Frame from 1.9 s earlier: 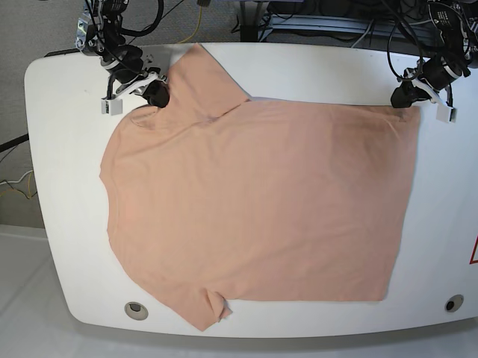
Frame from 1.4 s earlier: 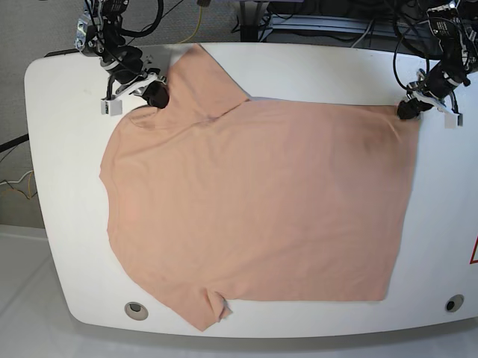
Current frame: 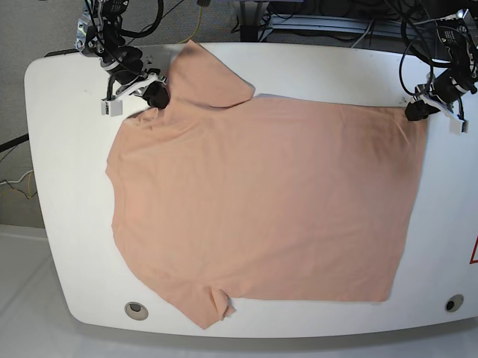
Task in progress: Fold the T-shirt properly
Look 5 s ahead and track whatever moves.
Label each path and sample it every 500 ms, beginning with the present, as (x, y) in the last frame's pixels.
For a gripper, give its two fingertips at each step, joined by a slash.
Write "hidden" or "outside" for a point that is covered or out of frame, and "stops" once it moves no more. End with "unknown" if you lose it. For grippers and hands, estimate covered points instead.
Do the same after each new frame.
robot's left gripper: (416, 119)/(411, 120) (428, 130)/(417, 132) (446, 126)/(434, 128) (435, 110)/(427, 111) (446, 123)/(428, 125) (441, 124)/(423, 127) (428, 116)/(420, 118) (431, 117)/(412, 120) (429, 120)/(414, 122) (420, 118)/(420, 118) (421, 117)/(421, 117)

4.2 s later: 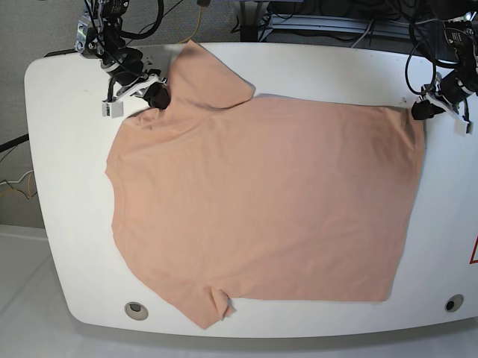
peach T-shirt: (258, 194) (258, 192) (254, 187) (252, 180) (250, 161) (247, 154) stops
robot's left gripper: (422, 118)/(418, 119) (420, 116)/(420, 116) (421, 115)/(421, 115) (424, 112)/(424, 112) (439, 95)/(439, 95) (439, 84)/(439, 84) (437, 85)/(437, 85) (439, 117)/(438, 117) (421, 104)/(420, 104) (426, 107)/(425, 107) (418, 117)/(418, 117)
robot's right gripper: (165, 105)/(164, 105) (166, 98)/(166, 98) (166, 95)/(165, 95) (149, 81)/(149, 81) (138, 69)/(137, 69) (126, 71)/(126, 71) (128, 68)/(127, 68) (122, 112)/(121, 112) (132, 104)/(131, 104) stops

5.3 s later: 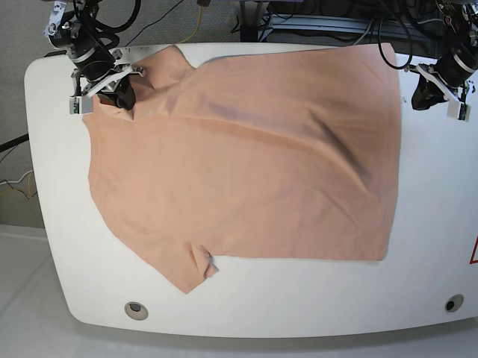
robot's left gripper: (416, 108)/(415, 108) (414, 104)/(414, 104) (419, 103)/(419, 103) (412, 98)/(404, 97) (412, 94)/(395, 92) (399, 74)/(382, 71) (414, 57)/(396, 55) (416, 56)/(399, 54) (407, 53)/(390, 53) (400, 56)/(383, 54) (389, 55)/(372, 53)

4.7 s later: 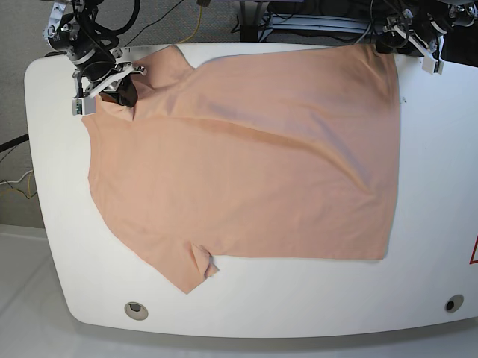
robot's left gripper: (399, 56)/(382, 55) (385, 55)/(367, 52) (382, 54)/(364, 51) (393, 72)/(375, 68) (394, 76)/(375, 72) (396, 77)/(377, 74) (399, 71)/(381, 70) (396, 77)/(379, 75) (374, 81)/(357, 78) (373, 80)/(359, 77) (366, 75)/(365, 75)

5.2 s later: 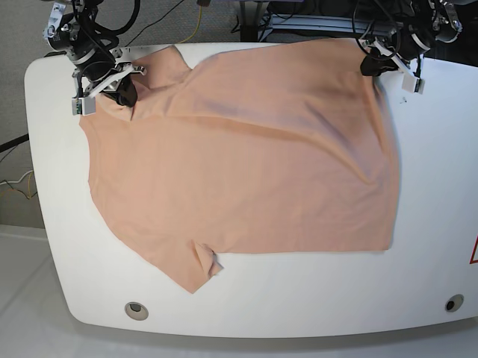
peach T-shirt: (243, 151) (245, 154) (246, 156) (246, 160) (245, 165) (245, 173) (246, 183) (249, 191) (251, 194) stops
robot's left gripper: (369, 75)/(367, 75) (383, 95)/(382, 94) (382, 104)/(381, 104) (383, 114)/(382, 114) (385, 130)/(384, 130) (388, 145)/(386, 144) (398, 152)/(396, 152) (422, 169)/(421, 169) (419, 169)/(417, 168) (412, 167)/(411, 167) (409, 181)/(408, 181)
robot's right gripper: (133, 104)/(132, 104) (133, 104)/(133, 104) (140, 110)/(139, 110) (140, 119)/(139, 119) (139, 127)/(138, 127) (137, 144)/(136, 143) (144, 160)/(143, 161) (144, 167)/(143, 167) (141, 171)/(140, 171) stops

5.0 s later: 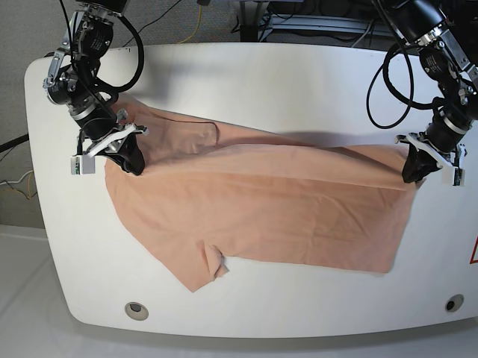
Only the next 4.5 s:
robot's left gripper: (409, 181)/(408, 181) (407, 181)/(406, 181) (391, 185)/(390, 185) (389, 187)/(387, 187) (397, 191)/(395, 190) (401, 193)/(400, 192) (401, 191)/(399, 191) (411, 198)/(392, 198) (416, 211)/(394, 209) (441, 190)/(418, 189)
robot's right gripper: (140, 171)/(139, 171) (140, 171)/(140, 171) (140, 171)/(139, 171) (136, 165)/(135, 165) (139, 164)/(133, 164) (136, 164)/(122, 163) (137, 163)/(122, 163) (137, 164)/(122, 163) (137, 163)/(122, 162) (150, 160)/(135, 160)

